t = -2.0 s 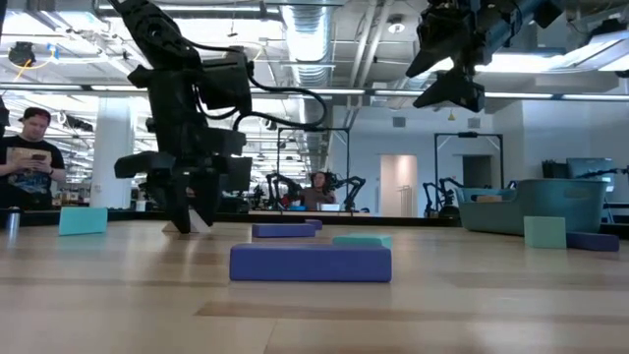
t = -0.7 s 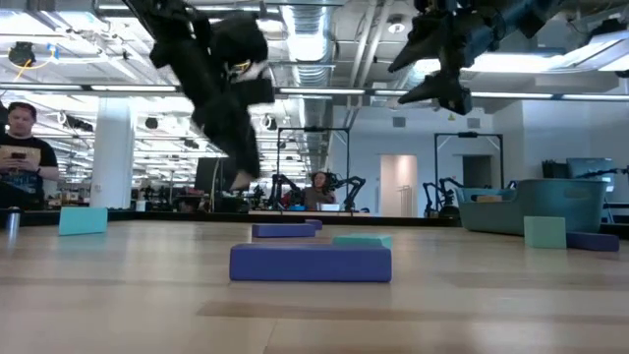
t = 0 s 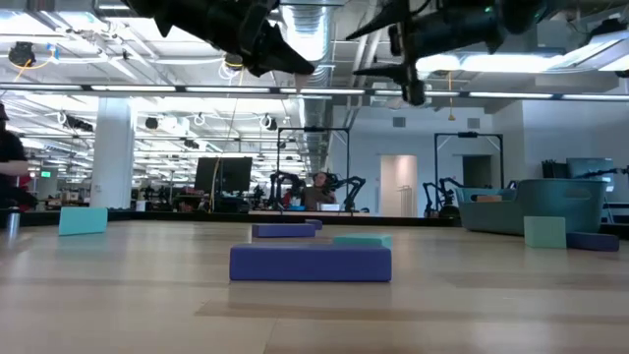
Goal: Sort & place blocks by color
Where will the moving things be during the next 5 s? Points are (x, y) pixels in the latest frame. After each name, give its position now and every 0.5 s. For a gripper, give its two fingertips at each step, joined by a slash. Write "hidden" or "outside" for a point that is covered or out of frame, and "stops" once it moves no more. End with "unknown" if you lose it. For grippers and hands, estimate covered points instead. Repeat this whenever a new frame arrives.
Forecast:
wooden triangular block: (302, 77) (304, 73) (306, 69) (305, 68) (305, 68) (308, 71) (328, 97) (428, 141) hidden hidden hidden
robot's left gripper: (309, 72)/(311, 70) (311, 66)/(312, 66) (314, 59)/(316, 57) (314, 59)/(316, 58) (311, 64)/(315, 60) (313, 59)/(318, 51) (306, 68)/(313, 62) (273, 112)/(285, 105) (265, 121)/(279, 116) (219, 138)/(235, 133) (129, 194)/(153, 191)
robot's right gripper: (345, 38)/(351, 73) (308, 34)/(313, 70) (305, 50)/(311, 81) (307, 56)/(310, 73) (308, 61)/(311, 75) (310, 64)/(313, 77) (320, 85)/(323, 96) (425, 133)/(432, 138) (509, 177)/(520, 179) (521, 192)/(544, 194) (479, 147)/(501, 161)

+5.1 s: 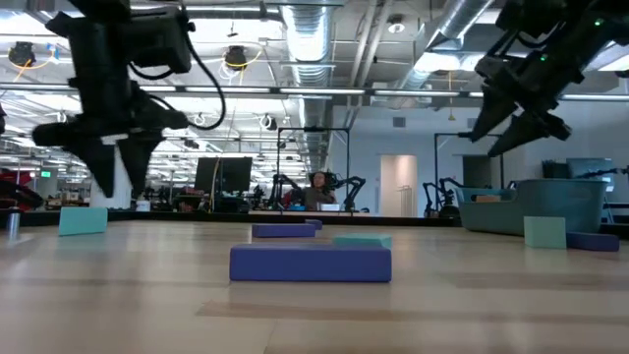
teal rectangular block: (84, 220) (84, 220) (112, 218) (171, 181) (211, 134) (241, 95) (262, 60) (272, 64) (280, 86) (285, 86) (280, 96)
robot's left gripper: (112, 196)/(138, 194) (58, 218)/(87, 223) (80, 232)/(87, 234) (171, 200)/(170, 200) (202, 152)/(199, 151) (244, 114)/(242, 113) (271, 75)/(269, 74) (272, 73)/(270, 72) (278, 109)/(278, 108) (281, 104)/(281, 104) (271, 115)/(271, 115)
robot's right gripper: (468, 140)/(488, 156) (439, 124)/(452, 143) (435, 110)/(450, 136) (392, 71)/(408, 102) (335, 60)/(353, 94) (308, 49)/(325, 85) (290, 37)/(302, 77) (286, 35)/(298, 76) (290, 57)/(306, 93) (284, 63)/(303, 103) (261, 75)/(281, 112)

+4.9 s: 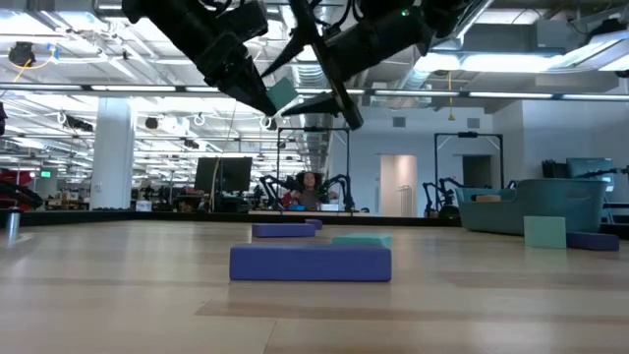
teal rectangular block: (280, 95) (278, 98) (307, 99) (404, 95) (479, 83) (529, 78) (578, 73) (606, 71) (614, 74) (622, 77) hidden
robot's left gripper: (273, 112)/(273, 112) (271, 115)/(271, 115) (270, 113)/(271, 113) (275, 111)/(275, 107) (290, 96)/(292, 90) (288, 99)/(291, 93) (287, 101)/(289, 95) (289, 91)/(293, 84) (288, 92)/(292, 85) (285, 95)/(290, 88) (284, 97)/(288, 90)
robot's right gripper: (261, 73)/(281, 112) (267, 85)/(279, 108) (286, 99)/(298, 116) (399, 89)/(414, 100) (465, 79)/(483, 90) (517, 77)/(538, 87) (577, 71)/(598, 81) (594, 70)/(616, 79) (613, 72)/outside outside outside

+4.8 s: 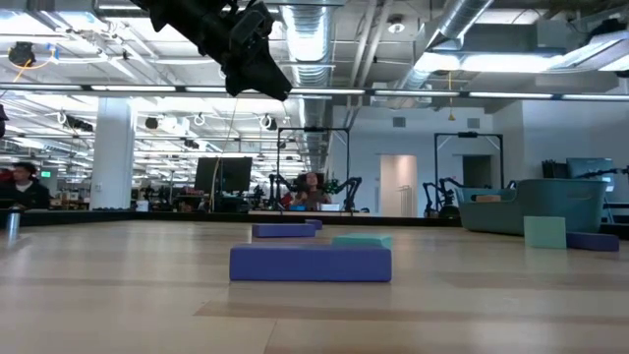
robot's left gripper: (284, 97)/(288, 90) (284, 97)/(288, 90) (281, 101)/(285, 94) (277, 106)/(281, 99) (277, 106)/(280, 98) (277, 106)/(280, 99) (269, 106)/(273, 98) (257, 103)/(261, 96) (255, 106)/(261, 99) (262, 99)/(269, 91) (270, 90)/(276, 82)

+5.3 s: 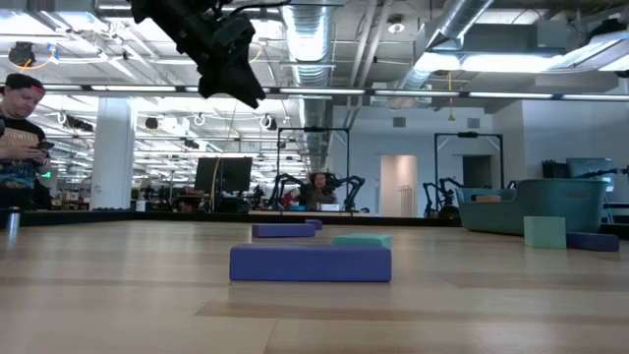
mint green cube: (544, 232) (544, 232) (544, 232) (544, 232) (544, 232) (544, 232) (536, 232) (526, 230) (410, 154) (311, 46) hidden
robot's left gripper: (256, 105)/(262, 98) (229, 85)/(237, 77) (204, 90)/(211, 82) (173, 106)/(181, 102) (216, 110)/(217, 98) (198, 143)/(197, 133) (185, 139)/(180, 130) (185, 137)/(180, 127) (214, 107)/(206, 94) (265, 48)/(242, 25) (309, 22)/outside
robot's right gripper: outside (510, 91)/(527, 111) (510, 186)/(528, 194) (487, 182)/(506, 190) (495, 166)/(524, 183) (543, 189)/(585, 195) (517, 222)/(565, 223) (506, 260)/(545, 260) (395, 172)/(416, 182) (285, 28)/(297, 51) outside/(282, 16)

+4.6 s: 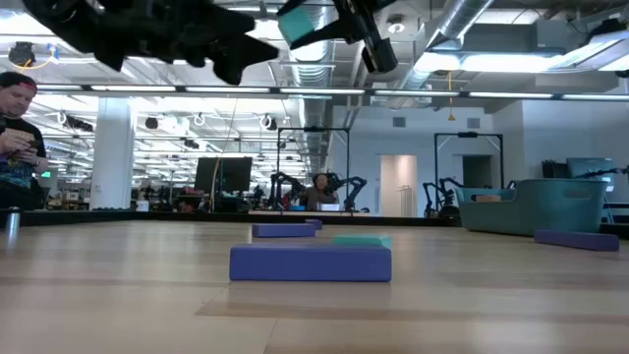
robot's left gripper: (278, 52)/(257, 27) (310, 18)/outside (305, 9)/outside (309, 33)/(309, 24) (319, 16)/(319, 7) (317, 28)/(317, 14) (277, 123)/(279, 103) (279, 124)/(284, 105) (279, 132)/(285, 106) (282, 45)/(284, 14) outside
robot's right gripper: (279, 13)/(290, 39) outside/(281, 14) outside/(292, 28) outside/(323, 21) outside/(297, 24) (298, 4)/(308, 27) (579, 77)/(594, 85) outside outside (515, 65)/(567, 100) (385, 66)/(439, 108)

